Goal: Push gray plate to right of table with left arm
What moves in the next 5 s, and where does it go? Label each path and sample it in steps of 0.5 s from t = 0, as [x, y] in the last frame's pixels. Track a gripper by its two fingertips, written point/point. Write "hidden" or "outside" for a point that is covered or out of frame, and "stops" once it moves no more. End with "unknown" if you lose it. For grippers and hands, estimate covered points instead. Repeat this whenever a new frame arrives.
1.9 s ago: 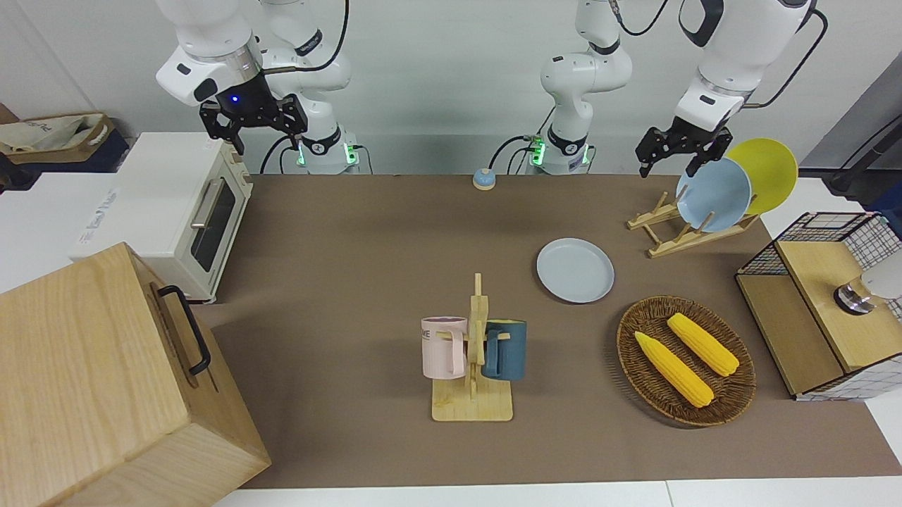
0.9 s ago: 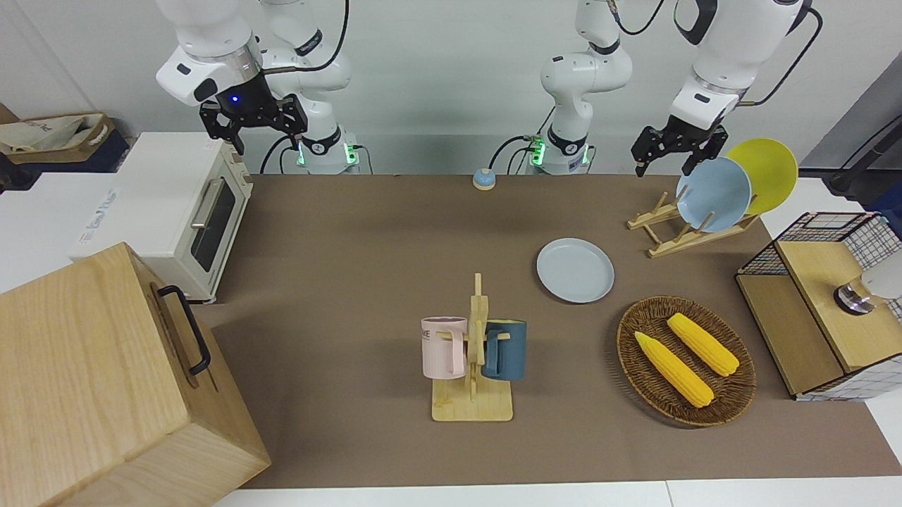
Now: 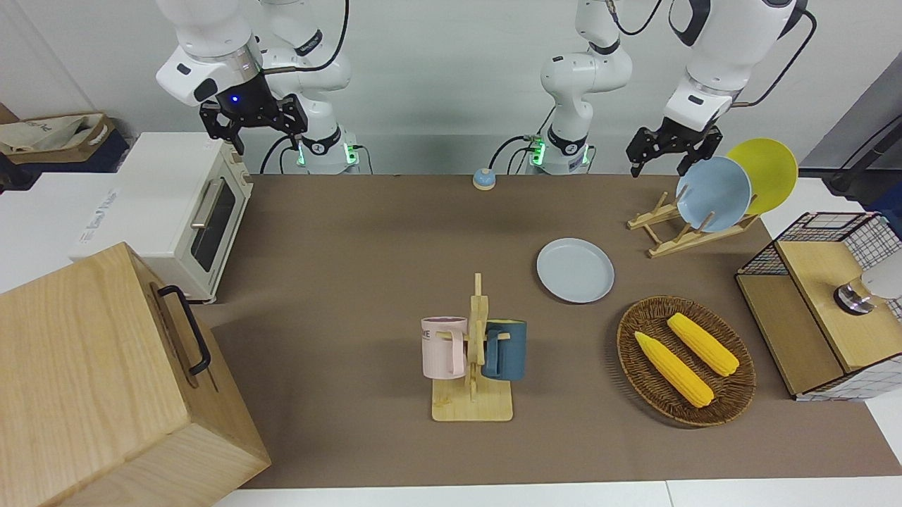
right gripper: [634, 176]/[681, 176] [628, 184]/[674, 183] [617, 207]/[660, 206] [610, 227]/[652, 225] [600, 249]/[640, 248] [591, 264]/[627, 261] [590, 267]/[623, 264] [591, 270]/[621, 267] [598, 270]/[616, 269] [603, 270]/[611, 269] [605, 270]/[609, 269]

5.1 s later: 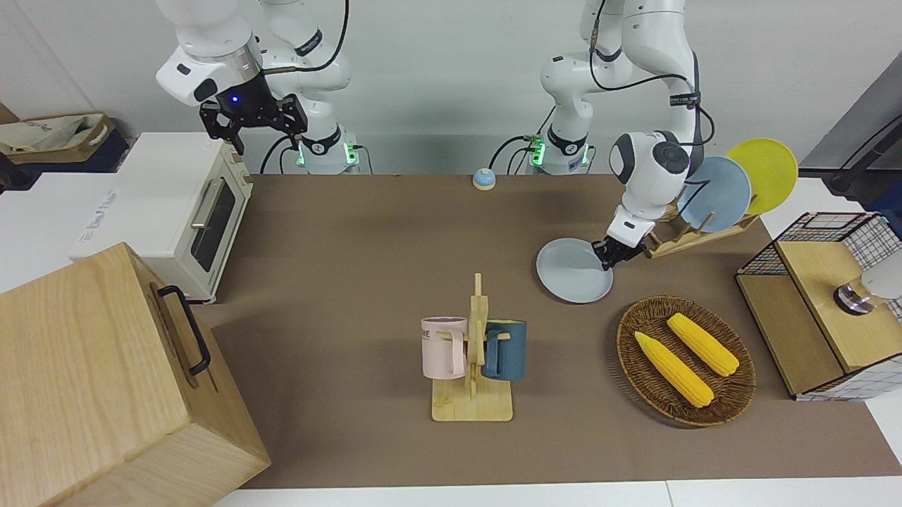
gray plate: [575, 270] [570, 270] [536, 269] [517, 267] [486, 262] [448, 256] [431, 254] [394, 247] [372, 246] stops
right gripper: [605, 270]/[609, 269] [601, 270]/[605, 269] [565, 268]/[569, 266] [547, 265]/[551, 264] [516, 260]/[520, 259] [479, 253]/[482, 253] [462, 252]/[466, 251] [425, 246]/[430, 244] [404, 243]/[408, 243] [395, 245]/[410, 244] [387, 244]/[418, 241]

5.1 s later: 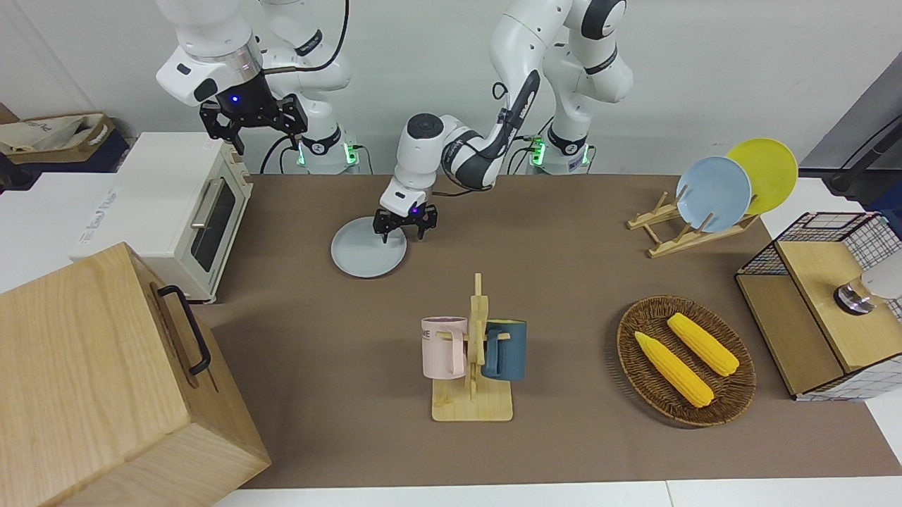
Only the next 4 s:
right gripper: [385, 244]/[420, 239] [398, 246]/[434, 242] [436, 247]/[475, 244] [490, 236]/[532, 237] [535, 222]/[578, 224] [577, 206]/[621, 208] [618, 190]/[663, 193] [651, 180]/[697, 181] [665, 177]/[712, 177]

